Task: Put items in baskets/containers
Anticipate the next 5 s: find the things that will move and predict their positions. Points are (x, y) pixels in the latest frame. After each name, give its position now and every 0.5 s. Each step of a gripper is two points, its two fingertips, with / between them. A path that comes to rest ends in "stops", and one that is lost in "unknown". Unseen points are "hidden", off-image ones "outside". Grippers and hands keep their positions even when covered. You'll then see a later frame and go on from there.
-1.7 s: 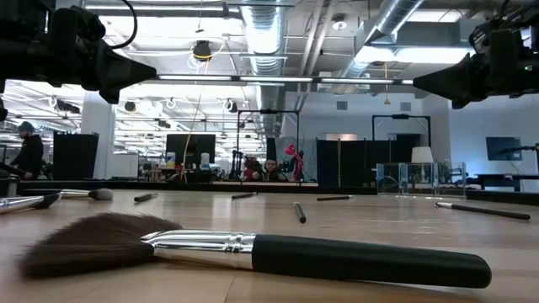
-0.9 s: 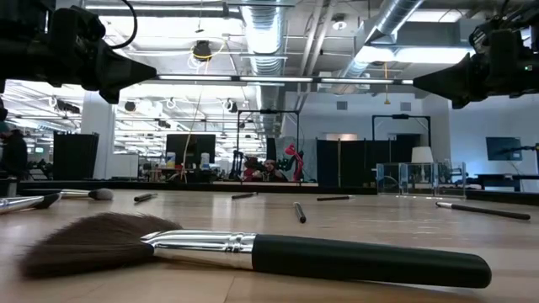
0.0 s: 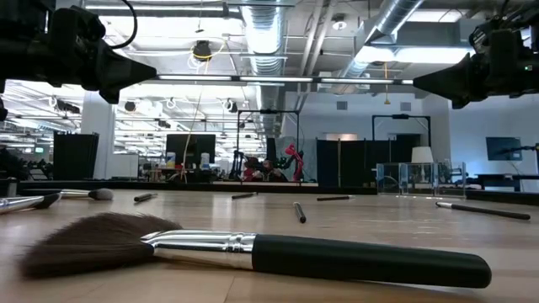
robot's left gripper: (156, 74)/(156, 73) (156, 74)/(156, 73) (156, 74)/(156, 73) (156, 74)/(156, 73) (157, 65)/(157, 65) (157, 64)/(157, 64) (155, 38)/(155, 38) (153, 28)/(153, 27) (157, 17)/(157, 16) (204, 15)/(204, 14) outside
robot's right gripper: (413, 84)/(413, 84) (413, 84)/(413, 84) (413, 84)/(413, 84) (413, 84)/(413, 84) (413, 84)/(413, 84) (414, 60)/(414, 60) (420, 38)/(420, 38) (412, 67)/(412, 67) (397, 78)/(397, 78) (366, 96)/(366, 96) (379, 122)/(379, 122)

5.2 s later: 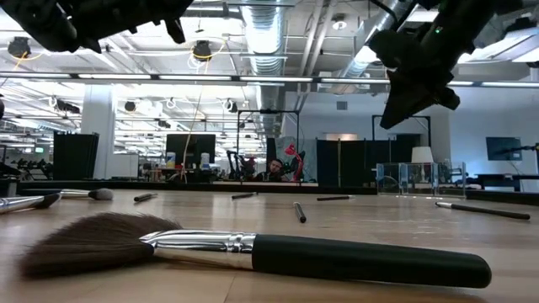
thin black makeup brush with white tip: (483, 211) (483, 211) (483, 211) (483, 211) (483, 211) (483, 211) (488, 210) (483, 209) (436, 145) (398, 106) (386, 106)
robot's left gripper: outside outside outside outside outside outside outside outside outside outside (204, 10)/(204, 10)
robot's right gripper: (385, 129)/(385, 129) (409, 134)/(410, 134) (438, 153)/(445, 154) (457, 181)/(463, 179) (463, 195)/(469, 193) (466, 208)/(472, 206) (475, 219)/(479, 218) (463, 209)/(463, 209) (402, 121)/(402, 121) (391, 97)/(391, 98) (372, 97)/(373, 97)

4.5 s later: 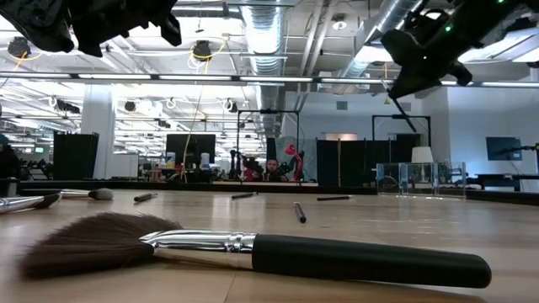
thin black makeup brush with white tip: (398, 106) (386, 106) (387, 104) (382, 118) (383, 146) (384, 159) (387, 172) stops
robot's left gripper: outside (204, 10)/(204, 10) (204, 8)/(204, 8) (204, 4)/(203, 4) (204, 5)/(204, 5) (204, 5)/(204, 5) (204, 6)/(204, 6) (206, 11)/(206, 11) stops
robot's right gripper: (391, 97)/(391, 98) (372, 97)/(373, 97) (383, 97)/(383, 97) (377, 109)/(378, 109) (382, 137)/(382, 138) (383, 156)/(383, 156) (382, 160)/(387, 160) (372, 122)/(376, 123) (382, 136)/(386, 139) (430, 135)/(433, 139) outside

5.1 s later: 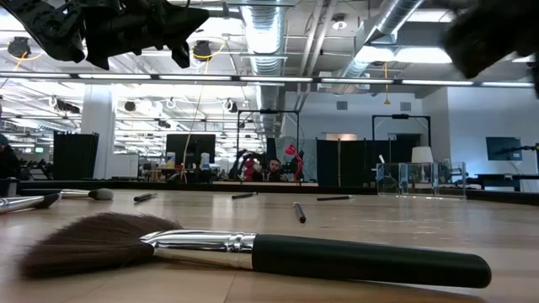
thin black makeup brush with silver ferrule: hidden hidden hidden hidden hidden hidden hidden hidden (467, 87) (388, 72) (336, 64)
robot's left gripper: (209, 15)/(209, 14) (208, 11)/(208, 11) (224, 1)/(223, 1) (227, 2)/outside (227, 2)/outside (227, 2)/outside outside (240, 30)/(238, 21) (283, 56)/(280, 46) (310, 70)/(306, 42) (307, 80)/(305, 48)
robot's right gripper: outside outside outside outside outside outside outside outside (483, 91)/(483, 91) (397, 77)/(396, 76) (348, 67)/(347, 67)

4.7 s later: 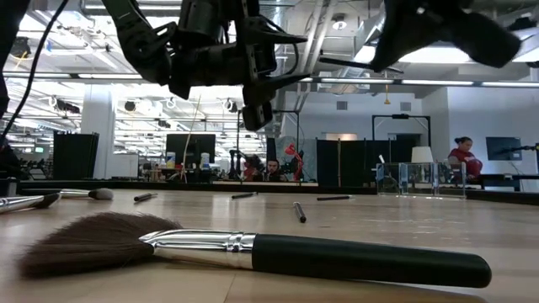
thin black makeup brush with silver ferrule: (361, 66) (319, 62) (316, 66) (309, 68) (294, 54) (283, 33) (283, 29) (284, 31) (286, 34) (293, 36) (299, 37)
robot's left gripper: (309, 72)/(305, 40) (307, 80)/(305, 48) (306, 70)/(305, 63) (305, 91)/(305, 90) (286, 63)/(286, 62) (285, 48)/(285, 47) (287, 43)/(286, 42) (287, 47)/(287, 46) (288, 55)/(288, 54) (288, 69)/(289, 62) (287, 99)/(294, 87)
robot's right gripper: (376, 70)/(375, 70) (333, 68)/(332, 67) (330, 69)/(330, 68) (329, 40)/(327, 32) (363, 40)/(366, 39) (324, 4)/(325, 12) (308, 1)/(309, 18) (283, 5)/(285, 22) (284, 10)/(285, 18) (286, 19)/(286, 20) (293, 30)/(294, 31)

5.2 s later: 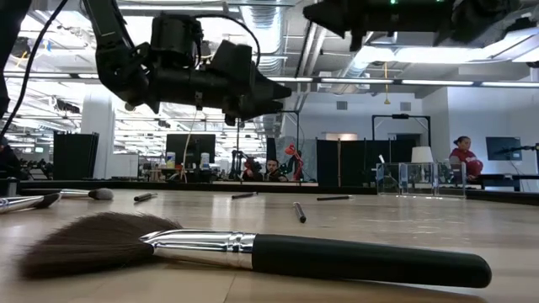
thin black makeup brush with silver ferrule: (308, 36) (337, 81) (365, 120) (381, 132) (388, 140) (393, 145) (396, 149) (400, 152) (400, 153) (397, 167) (394, 169)
robot's left gripper: (282, 106)/(290, 95) (271, 95)/(277, 82) (265, 79)/(272, 65) (272, 103)/(279, 89) stops
robot's right gripper: (304, 13)/(304, 14) (330, 73)/(331, 74) (357, 112)/(358, 112) (372, 123)/(373, 123) (380, 133)/(380, 133) (389, 143)/(390, 143) (393, 149)/(395, 149) (396, 149)/(396, 149) (391, 146)/(397, 146) (390, 142)/(392, 142) (391, 137)/(391, 137)

